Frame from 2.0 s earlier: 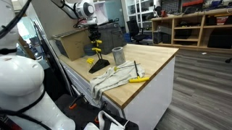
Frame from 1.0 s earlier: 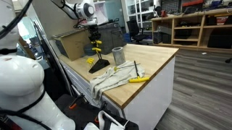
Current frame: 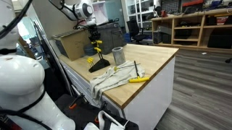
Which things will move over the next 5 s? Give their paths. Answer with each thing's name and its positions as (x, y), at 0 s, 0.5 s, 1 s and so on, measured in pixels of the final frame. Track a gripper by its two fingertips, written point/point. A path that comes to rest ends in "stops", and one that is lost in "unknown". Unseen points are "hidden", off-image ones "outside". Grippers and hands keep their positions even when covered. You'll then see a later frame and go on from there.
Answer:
yellow T-handle hex key: (98, 49) (98, 50) (98, 50) (100, 51) (101, 51) stops

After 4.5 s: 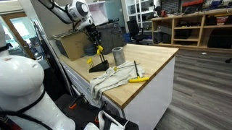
gripper: (98, 46)/(100, 44) (95, 48)/(101, 43) (96, 49)/(101, 45) (98, 47)/(100, 46) (97, 46)/(99, 45) (97, 47)/(99, 46) (99, 47)/(101, 46) (101, 50)/(105, 48) (98, 47)/(107, 43) (83, 38)/(92, 33) (86, 31)/(92, 28)

